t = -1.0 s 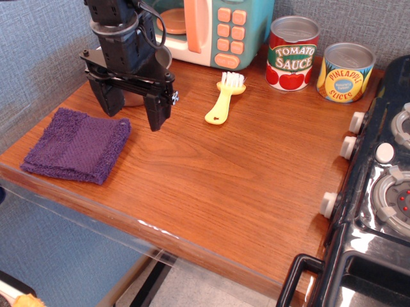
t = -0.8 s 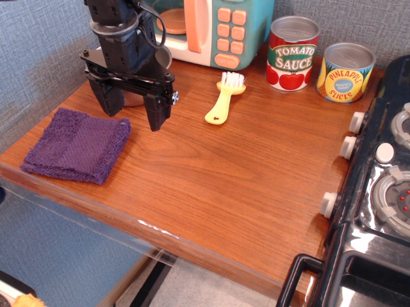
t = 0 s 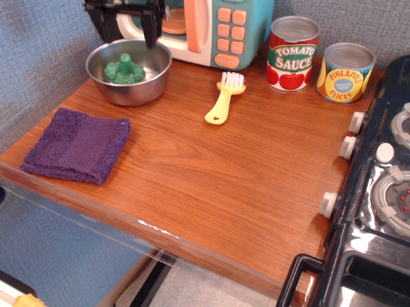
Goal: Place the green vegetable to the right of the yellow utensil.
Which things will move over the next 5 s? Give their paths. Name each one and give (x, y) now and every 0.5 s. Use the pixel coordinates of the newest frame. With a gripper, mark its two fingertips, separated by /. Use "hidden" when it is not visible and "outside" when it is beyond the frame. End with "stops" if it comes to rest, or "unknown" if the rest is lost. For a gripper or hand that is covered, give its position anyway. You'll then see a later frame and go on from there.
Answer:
green toy broccoli: (124, 71) (124, 71) (124, 71) (131, 70) (135, 68) (162, 26) (243, 63) (270, 94) (285, 113) (288, 113) (290, 113)
black robot gripper: (109, 43)/(151, 47) (100, 39)/(139, 43) (103, 65)/(140, 68) (110, 73)/(136, 77) (120, 72)/(136, 74) (144, 30)/(160, 33) (222, 63)/(239, 68) (251, 94)/(268, 100) (268, 113)/(285, 120) (246, 77)/(279, 88) (224, 42)/(274, 56)

